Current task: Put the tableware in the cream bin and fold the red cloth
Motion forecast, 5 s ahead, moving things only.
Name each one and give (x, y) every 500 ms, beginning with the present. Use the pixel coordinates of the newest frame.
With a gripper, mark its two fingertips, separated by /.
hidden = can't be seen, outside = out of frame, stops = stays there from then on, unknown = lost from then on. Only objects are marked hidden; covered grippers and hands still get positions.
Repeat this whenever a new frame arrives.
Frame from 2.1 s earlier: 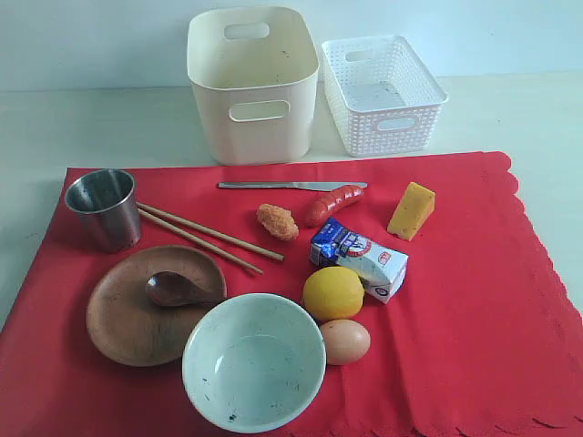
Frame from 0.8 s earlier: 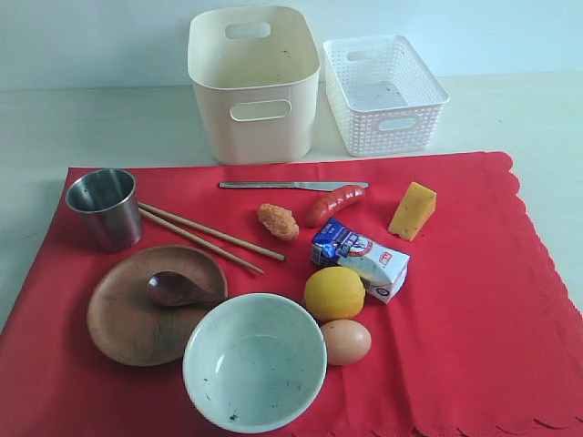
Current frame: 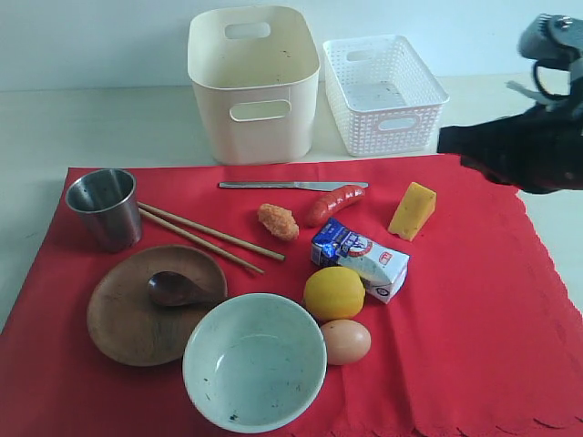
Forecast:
yellow cheese wedge: (413, 211) (413, 211) (413, 211) (412, 212) (413, 209) (408, 168) (399, 104) (386, 100) (383, 111) stops
robot's right gripper: (463, 157)/(473, 158) (388, 156)/(445, 157) (378, 170)/(434, 166) (382, 205)/(436, 204) (387, 208)/(431, 208) (390, 110)/(429, 110) (367, 21)/(402, 19) (370, 84)/(404, 83) (396, 45)/(439, 36) (391, 145)/(391, 145) (335, 185)/(361, 165)

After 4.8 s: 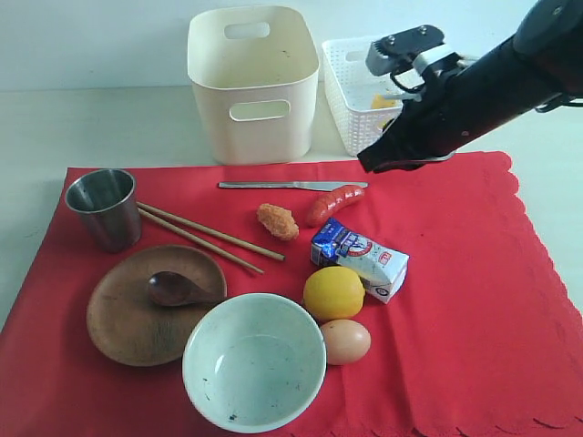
red sausage: (333, 204) (333, 204) (333, 203) (330, 191) (319, 129) hidden (374, 63) hidden hidden hidden hidden
robot's right gripper: (369, 167)/(373, 165) (329, 193)/(362, 157) (333, 204)/(355, 163) (337, 218)/(349, 185) (340, 154)/(348, 134) (360, 6)/outside (371, 90)/(392, 88) (363, 96)/(399, 92) (381, 65)/(403, 61) (283, 139)/(284, 139) (253, 225)/(289, 192)

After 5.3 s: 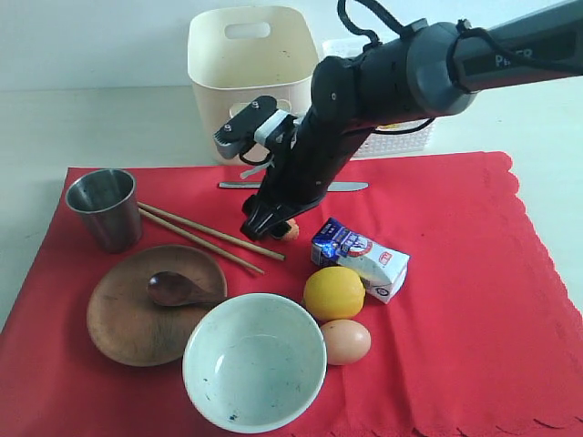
fried chicken nugget: (278, 222) hidden hidden hidden hidden hidden (369, 104) hidden hidden hidden hidden
robot's right gripper: (255, 236)/(290, 200) (259, 236)/(291, 199) (266, 233)/(287, 209) (258, 171)/(281, 144) (331, 52)/(363, 36) (340, 75)/(370, 65) (354, 77)/(385, 73) (344, 79)/(391, 72) (335, 19)/(387, 11) outside (204, 69)/(204, 69)

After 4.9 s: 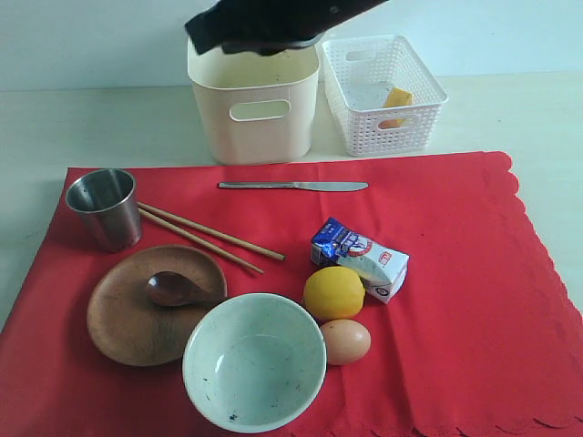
blue and white milk carton: (359, 259) (359, 259) (359, 259) (359, 259) (359, 259) (359, 259) (360, 260) (368, 260) (368, 259) (370, 257) (374, 257)
robot's right gripper: (219, 43)/(220, 43) (184, 174)/(185, 174) (164, 288)/(189, 251) (184, 318)/(203, 280) (183, 314)/(201, 277) (219, 237)/(240, 201) (310, 280)/(332, 247) (330, 258)/(351, 224) (361, 263)/(386, 232) (359, 277)/(384, 246) (359, 267)/(381, 240)

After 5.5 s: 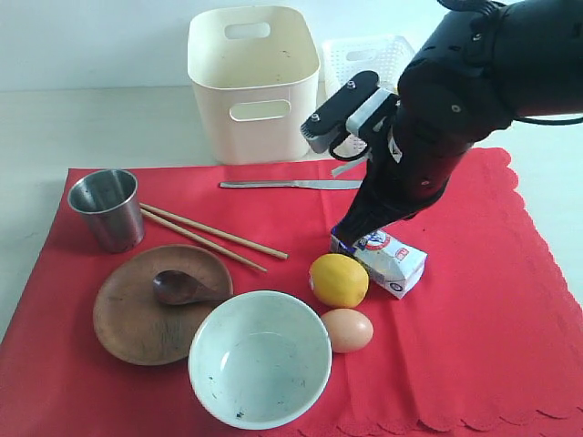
blue and white milk carton: (378, 256) (378, 255) (374, 252) (385, 187) (403, 61) (401, 28) (389, 63) (378, 87) (372, 102) (372, 102) hidden
yellow lemon: (339, 280) (339, 280) (334, 278) (326, 277) (327, 277) (327, 277) (327, 277) (327, 277) (327, 277) (327, 277) (327, 256)
robot's right gripper: (385, 210)/(385, 209) (383, 263)/(421, 231) (378, 295)/(416, 254) (387, 258)/(417, 226) (415, 61)/(465, 37) (387, 74)/(425, 65) (380, 87)/(416, 79) (389, 61)/(453, 48) outside (366, 114)/(367, 114) (309, 248)/(338, 238)

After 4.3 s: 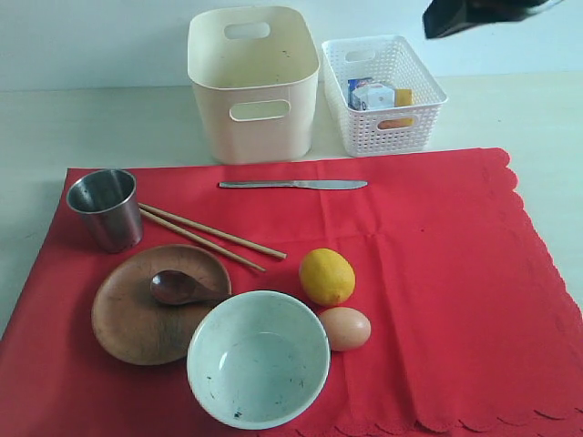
yellow lemon: (327, 277) (327, 277) (327, 226) (328, 175) (328, 125) (343, 109) (359, 93) (373, 105) (375, 109) stops
robot's right gripper: (422, 34)/(423, 34) (332, 226)/(335, 225) (293, 271)/(345, 249) (299, 285)/(342, 262) (279, 143)/(325, 115) (350, 28)/(394, 20) (340, 79)/(379, 82) (338, 64)/(390, 66) outside (400, 122)/(400, 122) (365, 246)/(365, 245)

